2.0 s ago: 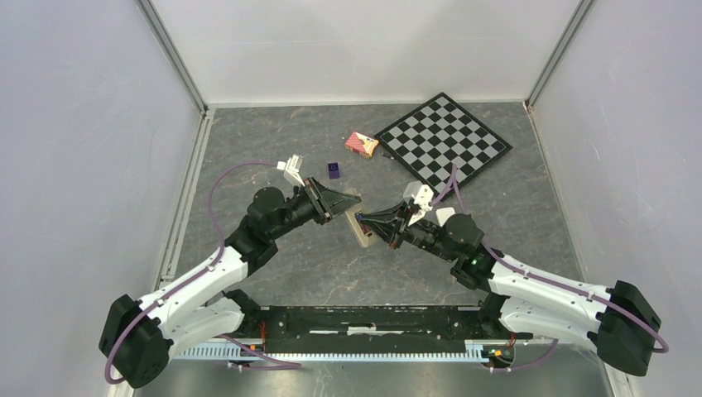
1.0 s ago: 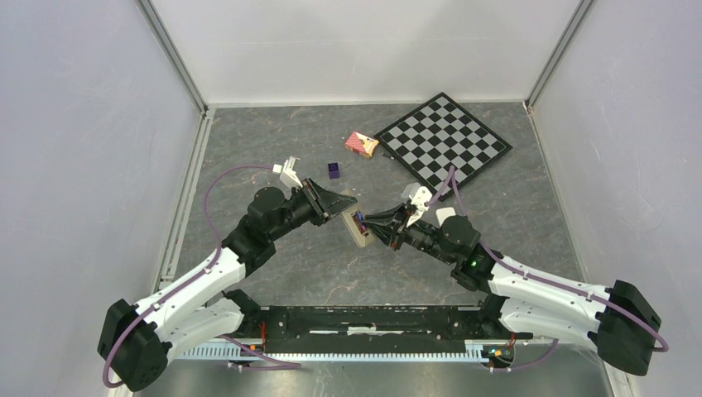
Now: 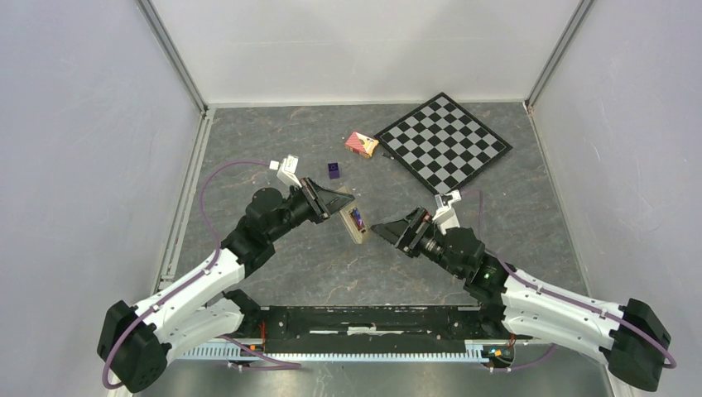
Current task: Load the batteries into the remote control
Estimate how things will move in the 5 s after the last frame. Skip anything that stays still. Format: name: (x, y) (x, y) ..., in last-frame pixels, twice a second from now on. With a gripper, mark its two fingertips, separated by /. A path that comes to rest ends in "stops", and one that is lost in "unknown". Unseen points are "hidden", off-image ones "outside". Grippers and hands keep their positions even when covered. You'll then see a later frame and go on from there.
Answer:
purple battery: (358, 219) (358, 217) (360, 223) (361, 225) (363, 228) (363, 227) (363, 228) (363, 228) (362, 229) (361, 232) (360, 234)
robot's left gripper: (349, 197)/(352, 196) (350, 195)/(353, 194) (354, 198)/(357, 198) (358, 199)/(360, 200) (360, 202)/(362, 203) (361, 203)/(363, 204) (362, 203)/(364, 204) (362, 202)/(364, 203) (361, 203)/(364, 204) stops
robot's right gripper: (371, 226)/(383, 234) (366, 212)/(367, 228) (358, 215)/(358, 231) (354, 214)/(352, 231) (358, 215)/(352, 233) (359, 214)/(352, 233) (358, 217)/(352, 233) (358, 218)/(352, 233) (361, 218)/(353, 234) (361, 218)/(355, 235) (358, 227)/(363, 233)

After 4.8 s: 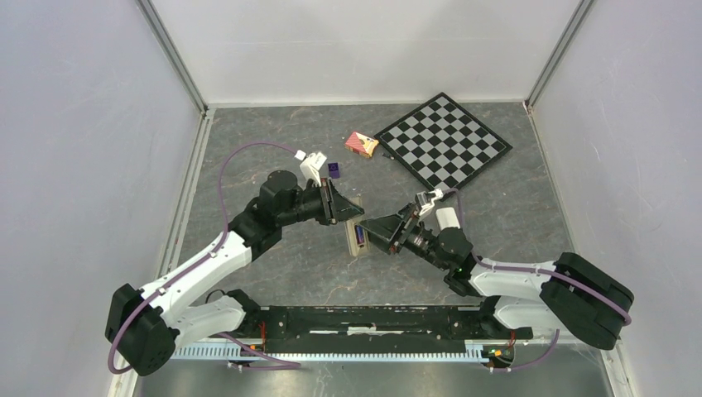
beige remote control: (356, 227) (356, 226) (356, 225) (356, 225) (356, 225) (356, 225) (357, 223) (357, 221) (358, 213) (359, 207) (360, 207)
purple battery: (360, 235) (360, 234) (360, 234) (360, 234) (360, 233) (360, 233) (360, 230) (361, 228) (362, 219) (363, 212) (364, 213)
robot's left gripper: (359, 209)/(362, 210) (359, 207)/(362, 207) (359, 208)/(363, 209) (360, 208)/(363, 208) (360, 208)/(363, 208) (360, 208)/(363, 208) (361, 206)/(364, 207) (361, 204)/(364, 205) (358, 195)/(361, 195) (357, 187)/(360, 187) (358, 189)/(361, 189)
robot's right gripper: (360, 223)/(361, 231) (354, 229)/(364, 227) (357, 226)/(368, 217) (355, 226)/(364, 218) (357, 227)/(363, 221) (358, 228)/(362, 223) (357, 236)/(367, 224) (363, 231)/(370, 221) (384, 224)/(380, 236) (367, 204)/(364, 222) (360, 202)/(358, 221)

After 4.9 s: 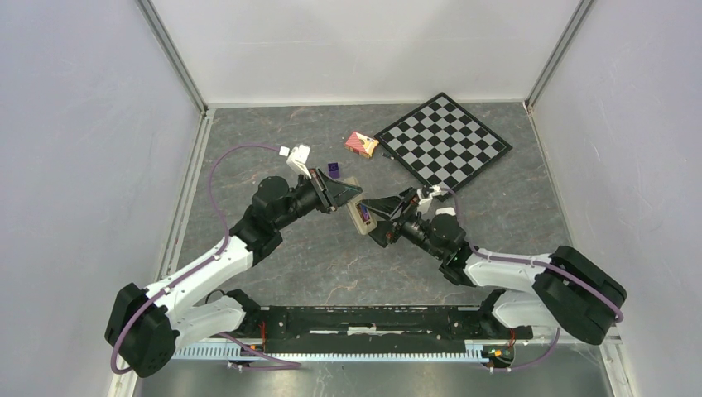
beige remote control: (360, 207) (360, 208) (361, 208) (360, 209) (357, 216) (346, 218) (334, 218) stops
purple battery: (364, 213) (365, 214) (365, 214) (365, 216) (360, 222) (350, 225) (339, 224) stops
robot's left gripper: (357, 188)/(360, 188) (359, 190)/(362, 190) (359, 191)/(362, 191) (358, 190)/(361, 189) (358, 197)/(361, 197) (342, 199)/(347, 200) (331, 200)/(336, 200) stops
robot's right gripper: (361, 202)/(359, 221) (360, 201)/(357, 218) (360, 205)/(357, 218) (360, 207)/(358, 218) (373, 226)/(377, 230) (376, 195)/(395, 189) (370, 174)/(385, 166) (373, 151)/(380, 145) (369, 152)/(379, 142) (373, 151)/(379, 146) (379, 159)/(389, 149)

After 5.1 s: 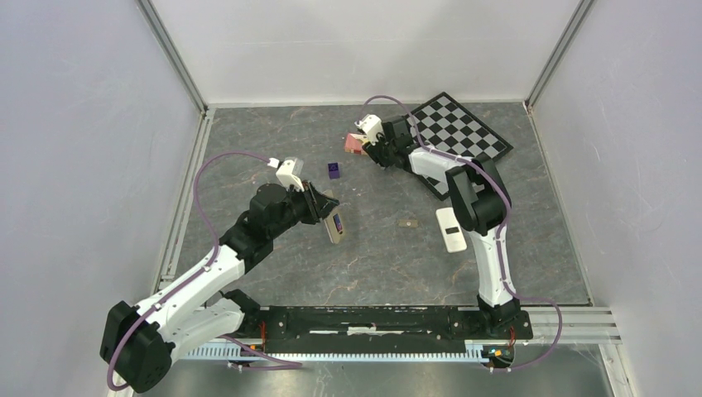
beige remote control: (333, 217) (333, 216) (332, 216) (332, 216) (333, 215) (338, 213) (347, 209) (360, 208) (377, 207) stops
purple battery: (338, 223) (337, 223) (337, 223) (336, 222) (337, 220) (342, 219) (350, 215) (363, 213) (380, 211) stops
robot's left gripper: (332, 200)/(336, 200) (331, 199)/(336, 200) (331, 199)/(336, 200) (330, 199)/(335, 199) (329, 198)/(333, 198) (337, 199)/(340, 200) (342, 189)/(344, 190) (359, 189)/(360, 189) (374, 190)/(375, 189) stops
robot's right gripper: (379, 159)/(389, 149) (379, 159)/(390, 148) (385, 156)/(391, 151) (384, 158)/(388, 154) (389, 161)/(389, 161) (400, 205)/(400, 205) (390, 202)/(390, 202) (384, 201)/(384, 201) (389, 205)/(389, 205) (385, 214)/(385, 214) (383, 212)/(383, 212)

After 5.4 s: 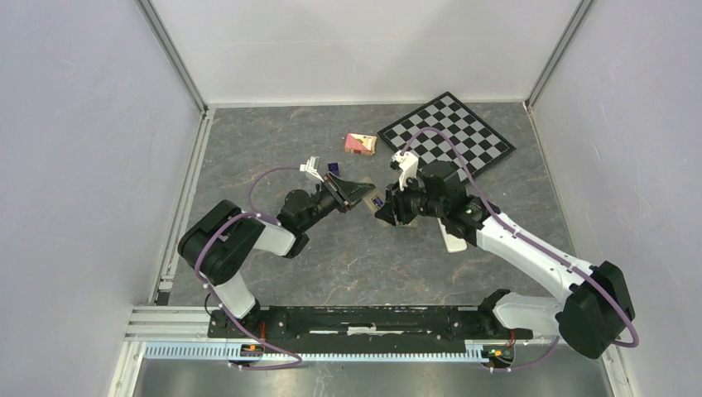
beige remote control: (377, 202) (376, 194) (378, 182) (381, 178) (383, 179) (383, 180) (382, 182) (371, 192) (358, 211) (354, 230) (352, 233)
purple battery: (377, 203) (378, 196) (380, 184) (383, 179) (385, 180) (386, 182) (384, 186) (374, 197) (361, 216) (358, 232) (356, 235)
purple battery: (381, 202) (381, 194) (382, 182) (385, 177) (388, 178) (388, 180) (387, 184) (377, 196) (364, 215) (360, 231) (358, 233)
robot's left gripper: (373, 187)/(374, 185) (372, 179)/(372, 177) (373, 169)/(372, 165) (376, 164)/(374, 161) (378, 165)/(376, 162) (379, 166)/(378, 163) (378, 166)/(379, 165) (368, 165)/(369, 164) (349, 195)/(352, 194) (351, 213)/(354, 211) (339, 224)/(348, 217)
robot's right gripper: (376, 213)/(383, 207) (376, 202)/(393, 190) (388, 190)/(398, 187) (392, 180)/(396, 182) (389, 183)/(392, 187) (390, 186)/(391, 189) (395, 191)/(401, 200) (388, 192)/(399, 192) (395, 206)/(414, 201) (401, 226)/(409, 224) (401, 226)/(408, 225)

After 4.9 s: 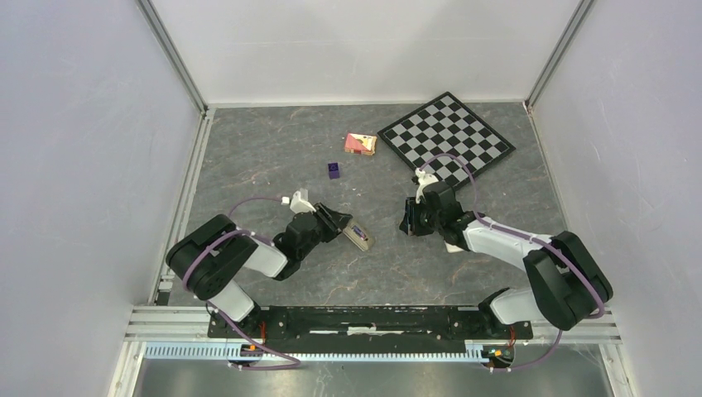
beige battery cover: hidden hidden hidden hidden hidden hidden hidden (359, 219) (361, 204) (367, 201) (367, 202)
robot's left gripper: (345, 219)/(351, 214) (326, 229)/(343, 214) (302, 234)/(322, 218) (297, 224)/(320, 212) (301, 225)/(321, 212) (315, 229)/(326, 222) (325, 231)/(331, 227) (314, 226)/(332, 218) (332, 198)/(349, 212) (362, 198)/(368, 224) (375, 198)/(378, 218)
robot's right gripper: (401, 226)/(408, 225) (400, 224)/(408, 222) (395, 219)/(401, 218) (396, 219)/(398, 218) (394, 221)/(394, 221) (369, 216)/(369, 216) (366, 219)/(366, 219) (358, 216)/(358, 216) (359, 201)/(359, 201) (367, 194)/(367, 194) (368, 194)/(368, 194)

